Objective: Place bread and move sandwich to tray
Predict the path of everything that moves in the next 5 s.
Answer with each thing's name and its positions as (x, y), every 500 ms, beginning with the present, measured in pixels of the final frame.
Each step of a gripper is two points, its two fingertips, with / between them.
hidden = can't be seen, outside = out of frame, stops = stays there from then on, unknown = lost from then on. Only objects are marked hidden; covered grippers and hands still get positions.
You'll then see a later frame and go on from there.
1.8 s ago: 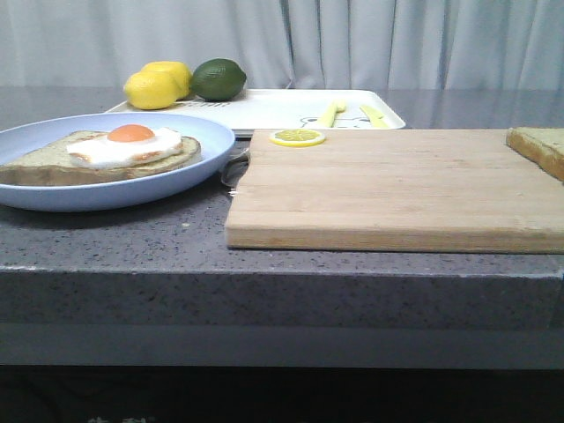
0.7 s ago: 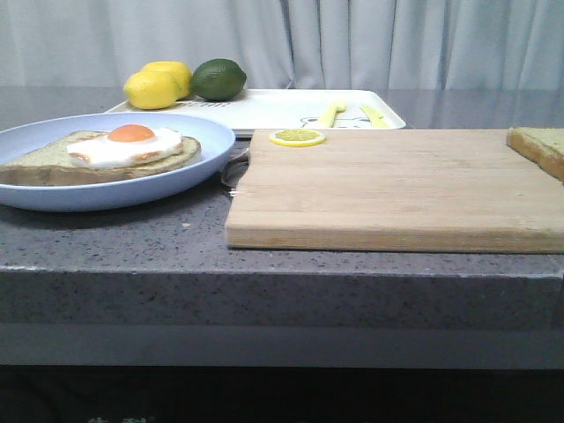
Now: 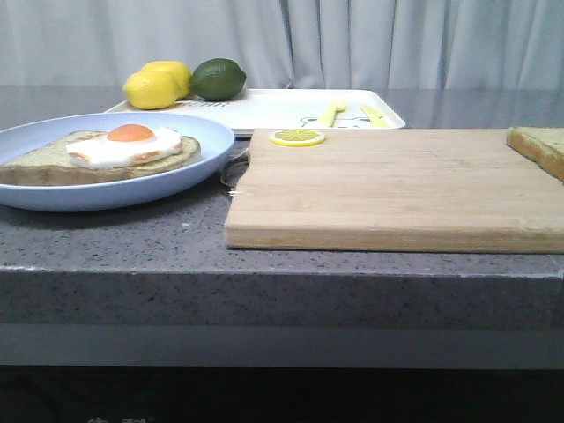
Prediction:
bread slice: (546, 152) (546, 152) (546, 152) (546, 152) (546, 152) (546, 152) (546, 152) (542, 147) (499, 37) (140, 8) (111, 77)
robot's right gripper: outside outside outside outside outside outside outside outside outside outside (170, 63)/(178, 80)

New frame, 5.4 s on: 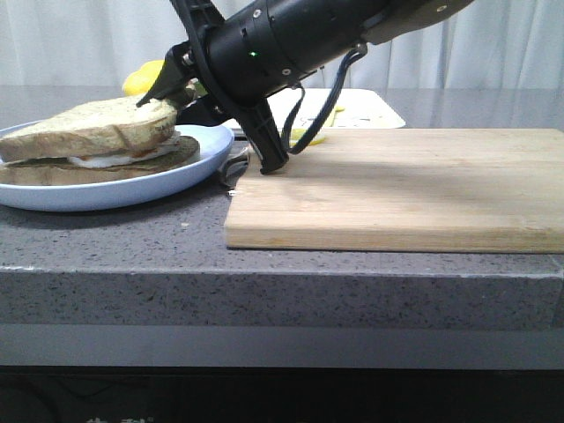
bread slice: (90, 129) (95, 125) (95, 125) (95, 125) (95, 125) (95, 125) (95, 125) (96, 125) (99, 123) (97, 115) (90, 72)
light blue plate: (104, 163) (104, 163) (104, 163) (104, 163) (104, 163) (104, 163) (104, 163) (104, 163) (106, 160) (102, 151) (97, 104)
bread slice with fried egg: (102, 158) (102, 158) (102, 158) (102, 158) (102, 158) (102, 158) (102, 158) (102, 158) (104, 156) (102, 150) (99, 108)
robot's left gripper: outside outside outside outside outside outside outside outside/(43, 171) (18, 180)/(55, 181) (22, 145)/(27, 144) (15, 80)/(18, 79)
robot's right gripper: (173, 99)/(181, 114) (170, 85)/(192, 126) (310, 90)/(340, 124) outside outside outside stops

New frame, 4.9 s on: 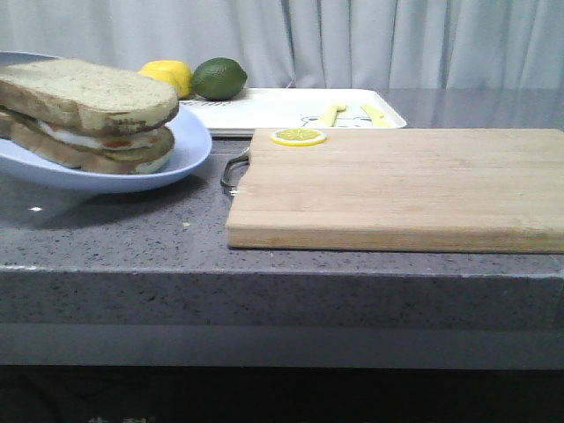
bread slice: (85, 96) (106, 3) (194, 20) (238, 58) (238, 75) (242, 81) stops
light blue plate: (86, 130) (129, 26) (204, 39) (240, 81) (240, 96) (245, 104) stops
bread slice with fried egg: (90, 137) (126, 22) (205, 39) (241, 86) (240, 98) (246, 100) stops
robot's left gripper: outside (53, 27)/(56, 24) (164, 24)/(165, 23) (201, 91)/(202, 90) (191, 97)/(201, 90) (183, 69)/(196, 58) (193, 6)/(193, 6) outside (40, 66)/(40, 66) outside outside

